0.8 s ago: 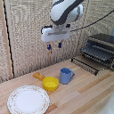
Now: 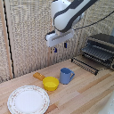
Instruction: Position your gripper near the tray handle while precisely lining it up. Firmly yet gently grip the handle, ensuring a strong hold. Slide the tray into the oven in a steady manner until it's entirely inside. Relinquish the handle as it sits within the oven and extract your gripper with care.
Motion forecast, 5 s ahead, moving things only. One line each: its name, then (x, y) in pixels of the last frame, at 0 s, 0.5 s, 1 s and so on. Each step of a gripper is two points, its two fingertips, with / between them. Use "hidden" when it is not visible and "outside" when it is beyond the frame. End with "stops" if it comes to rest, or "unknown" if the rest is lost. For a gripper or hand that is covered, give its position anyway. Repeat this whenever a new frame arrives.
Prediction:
gripper: (65, 47)/(56, 51) (71, 46)/(63, 52) (77, 44)/(70, 51) (83, 45)/(76, 52) (86, 48)/(80, 55) (89, 48)/(83, 55) (92, 49)/(86, 56) (91, 52)/(86, 59) (90, 55)/(86, 60) (90, 56)/(89, 58) (90, 54)/(90, 55)

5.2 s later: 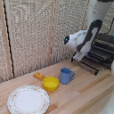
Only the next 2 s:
gray ribbed oven tray: (101, 51) (102, 51) (107, 50) stops
gripper: (91, 53)/(91, 54) (92, 54)/(92, 54) (96, 53)/(96, 53) (100, 52)/(99, 52) (98, 51)/(96, 54)

